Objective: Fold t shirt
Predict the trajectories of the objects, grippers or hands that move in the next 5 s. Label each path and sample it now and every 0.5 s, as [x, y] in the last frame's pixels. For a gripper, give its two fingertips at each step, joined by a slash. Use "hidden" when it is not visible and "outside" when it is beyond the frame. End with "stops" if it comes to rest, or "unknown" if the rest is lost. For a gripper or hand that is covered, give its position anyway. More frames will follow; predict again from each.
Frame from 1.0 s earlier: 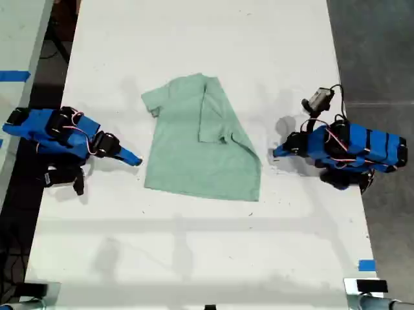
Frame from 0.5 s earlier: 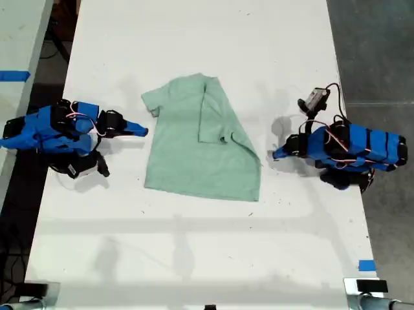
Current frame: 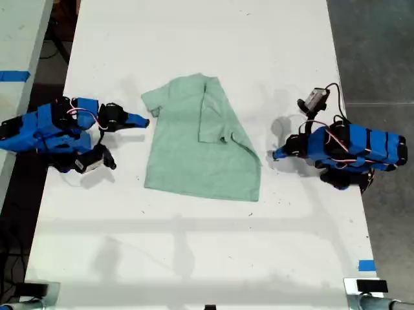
robot's left gripper: [149, 123]/[149, 123] [145, 94]/[153, 92] [150, 91]/[154, 91] [167, 80]/[167, 80] [207, 106]/[212, 106] [153, 93]/[153, 93] [149, 133]/[149, 133] stops

